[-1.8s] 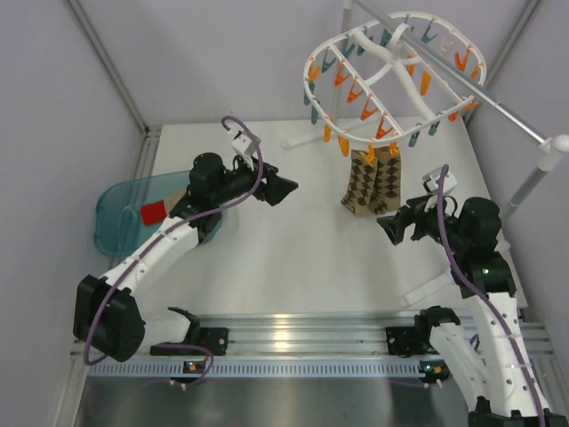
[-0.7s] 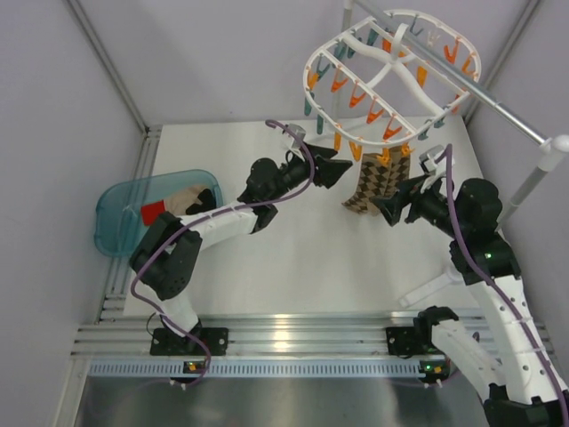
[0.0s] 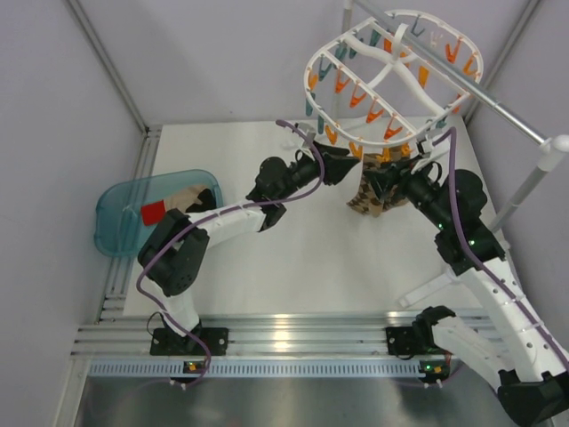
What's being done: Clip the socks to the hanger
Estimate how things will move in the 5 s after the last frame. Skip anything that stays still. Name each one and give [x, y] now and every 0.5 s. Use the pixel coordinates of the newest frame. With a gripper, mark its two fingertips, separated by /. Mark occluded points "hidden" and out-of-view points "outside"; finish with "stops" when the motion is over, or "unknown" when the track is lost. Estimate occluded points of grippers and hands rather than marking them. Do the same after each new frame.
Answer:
orange clothes clip: [356, 150] [354, 150] [353, 150] [358, 149] [354, 151] [354, 151] [359, 150] [364, 151] [366, 155] stops
orange clothes clip: [331, 134] [335, 138] [338, 139] [341, 142] [337, 140] [335, 135] [341, 130] [341, 134] [338, 138] [339, 139] [343, 141]
robot's left gripper: [349, 151]/[358, 158] [356, 156]/[364, 164] [348, 164]/[360, 176] [343, 166]/[355, 179] [341, 166]/[355, 180] [339, 154]/[356, 170] [352, 137]/[366, 151] [363, 145]/[366, 150] [367, 155]/[369, 159] stops
robot's right gripper: [365, 170]/[380, 163] [360, 160]/[373, 156] [347, 160]/[361, 158] [357, 154]/[374, 154] [369, 147]/[372, 147] [368, 150]/[369, 150] [379, 154]/[380, 154] [376, 152]/[383, 152] [371, 156]/[379, 154] stops

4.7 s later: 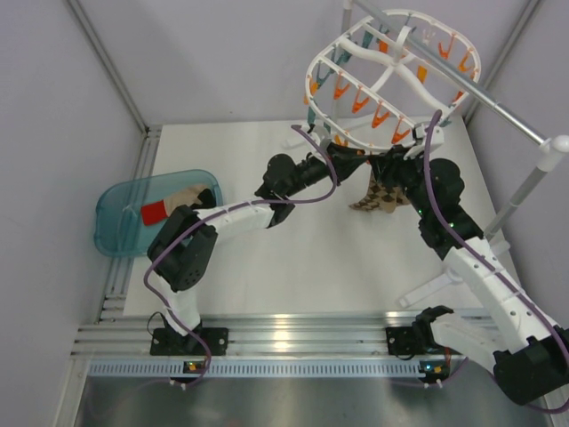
orange clothes clip: [366, 156] [371, 159] [370, 160] [368, 160] [367, 159] [366, 159] [368, 159] [368, 161] [369, 163] [374, 165] [378, 167]
orange clothes clip: [340, 140] [346, 141] [354, 144] [348, 145] [349, 146] [349, 147] [351, 147] [351, 147] [352, 147] [356, 151] [360, 153]
robot's left gripper: [366, 153]/[368, 156] [370, 157]/[373, 160] [370, 162]/[378, 173] [367, 164]/[376, 174] [371, 164]/[374, 167] [371, 164]/[374, 167] [372, 164]/[375, 168] [373, 164]/[376, 167] [339, 169]/[350, 185] [198, 168]/[216, 171] [146, 219]/[162, 208]
robot's right gripper: [371, 154]/[379, 153] [373, 151]/[380, 151] [376, 151]/[376, 151] [373, 153]/[373, 153] [369, 156]/[375, 156] [366, 156]/[385, 155] [358, 157]/[378, 154] [365, 153]/[369, 153] [370, 151]/[372, 151] [375, 153]/[377, 153] [379, 154]/[381, 154]

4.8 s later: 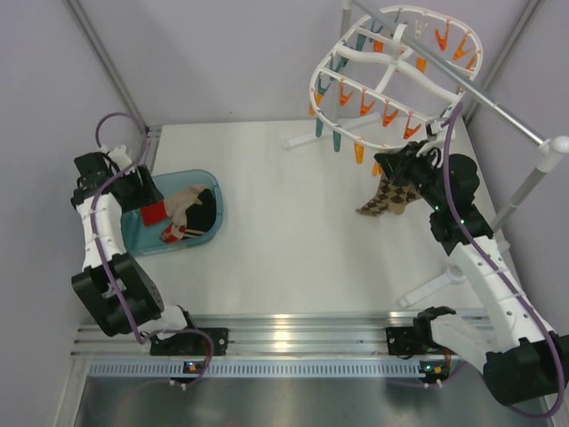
beige sock with red cuff: [175, 207] [175, 207] [175, 207] [175, 207] [173, 206] hidden [266, 172] [308, 190] [342, 187] [353, 180] [360, 176]
orange clothes clip: [359, 152] [361, 154] [361, 154] [362, 153] [362, 152] [361, 151] [360, 151] [358, 149] [357, 148] [354, 145] [353, 142]
robot's left gripper: [145, 203]/[163, 197] [144, 233]/[157, 219] [141, 214]/[151, 201] [149, 218]/[158, 206] [152, 211]/[152, 211] [150, 153]/[150, 153] [232, 138]/[232, 138] [314, 187]/[314, 187] [348, 175]/[348, 175] [355, 167]/[355, 167] [359, 164]/[359, 164]

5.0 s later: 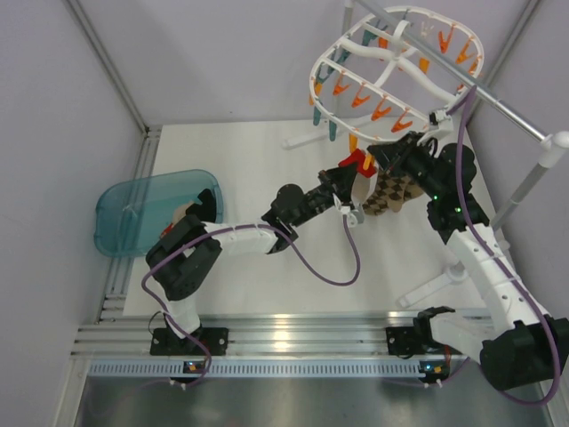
beige sock with red cuff: [360, 176] [363, 176] [369, 180] [371, 184] [384, 182] [385, 180] [362, 184] [359, 185] [377, 191] [374, 180] [365, 176]
brown argyle sock: [382, 187] [384, 186] [390, 185] [397, 184] [411, 180] [409, 182] [379, 190] [372, 190] [399, 186] [400, 188] [386, 191]
brown argyle sock: [409, 180] [410, 180] [416, 177] [422, 174] [432, 167] [431, 169] [402, 180] [393, 184] [418, 176] [424, 180] [409, 181]
orange clothes clip: [369, 160] [370, 160] [381, 159] [387, 159] [398, 159] [389, 161] [365, 160] [360, 157] [385, 163] [382, 159] [368, 158]
orange clothes clip: [353, 142] [354, 143] [363, 147] [369, 152] [377, 154] [364, 151] [345, 142] [337, 137] [362, 151] [361, 150] [350, 147]
robot's left gripper: [359, 165]/[359, 165] [361, 162]/[361, 162] [352, 162]/[358, 176] [335, 155]/[345, 169] [332, 154]/[341, 165] [330, 140]/[338, 150] [350, 155]/[354, 162] [351, 145]/[356, 153] [382, 173]/[384, 181] [388, 165]/[391, 176] [377, 172]/[382, 182]
robot's right gripper: [371, 146]/[373, 147] [366, 148]/[375, 148] [374, 149]/[385, 149] [390, 150]/[403, 149] [407, 149]/[423, 149] [425, 144]/[442, 145] [410, 155]/[426, 152] [402, 157]/[417, 151] [403, 151]/[418, 144] [401, 157]/[412, 151] [393, 170]/[405, 166]

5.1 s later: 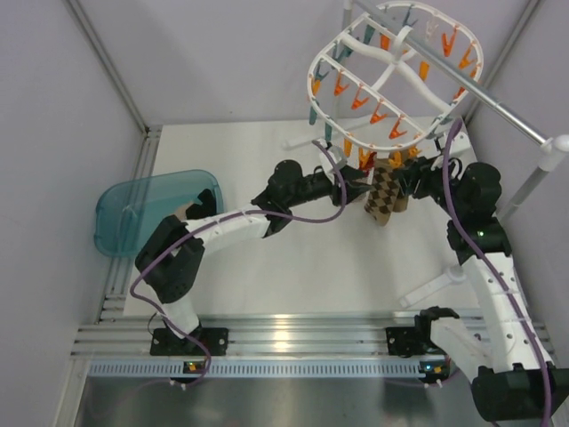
beige sock with red cuff: [363, 176] [355, 178] [347, 166] [354, 188] [357, 191] [363, 193] [374, 180] [372, 175] [368, 174] [378, 178] [390, 185]
white round clip hanger: [396, 76] [400, 77] [400, 77] [411, 82] [418, 89] [404, 83] [398, 83] [401, 86] [404, 87] [400, 85] [396, 85]
brown argyle sock: [382, 191] [379, 184] [369, 182] [376, 188] [380, 195] [383, 196] [378, 193] [383, 189] [385, 188] [397, 191] [404, 193]
brown argyle sock: [405, 181] [401, 179] [391, 179] [397, 184] [407, 191] [404, 193] [398, 189] [404, 189] [408, 187] [417, 186] [423, 187]
orange clothes clip: [365, 158] [357, 156] [348, 150] [362, 162] [363, 166] [371, 164] [375, 160] [379, 159] [381, 158] [389, 160] [395, 162]
orange clothes clip: [348, 147] [340, 142] [333, 134] [346, 144] [349, 149] [352, 152] [353, 150] [356, 152] [358, 155] [364, 160] [367, 160]
robot's left gripper: [365, 173]/[370, 184] [332, 148]/[344, 158] [328, 133]/[342, 142] [347, 145]/[348, 147] [347, 150]/[350, 153] [352, 157]/[354, 160] [353, 155]/[356, 157] [359, 158]/[361, 160] [360, 161]/[362, 163] [362, 170]/[368, 178] [365, 162]/[373, 171]
robot's right gripper: [395, 168]/[407, 164] [397, 162]/[410, 159] [396, 161]/[408, 157] [385, 151]/[392, 149] [361, 166]/[365, 164] [354, 163]/[360, 161] [357, 157]/[362, 156] [365, 151]/[369, 150] [365, 153]/[366, 153] stops

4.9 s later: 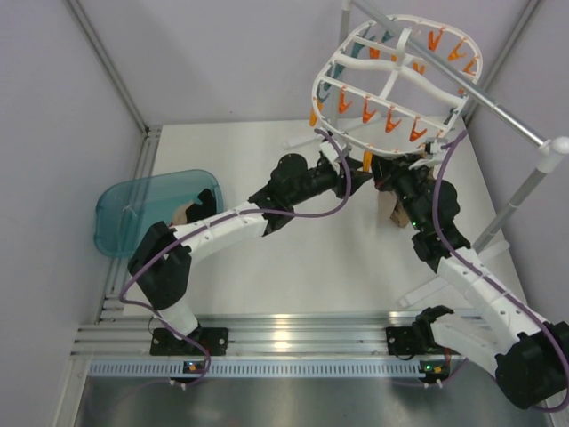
beige sock with red cuff: [389, 185] [390, 184] [392, 181] [386, 180] [383, 179] [378, 180] [374, 178] [375, 175] [376, 177] stops
brown argyle sock: [405, 193] [404, 191] [403, 189] [399, 196] [399, 195] [397, 197] [393, 197] [398, 187] stops
robot's left gripper: [364, 165]/[372, 175] [364, 163]/[369, 167] [367, 163]/[370, 168] [367, 173]/[370, 177] [368, 170]/[369, 173] [368, 174]/[369, 176] [368, 172]/[369, 175] [371, 172]/[372, 174] [371, 172]/[372, 174] [337, 174]/[345, 183] [197, 164]/[211, 164]
robot's right gripper: [370, 154]/[370, 154] [369, 158]/[369, 158] [370, 160]/[382, 159] [369, 165]/[378, 163] [365, 159]/[374, 158] [366, 163]/[376, 160] [363, 158]/[371, 157] [364, 152]/[370, 153] stops

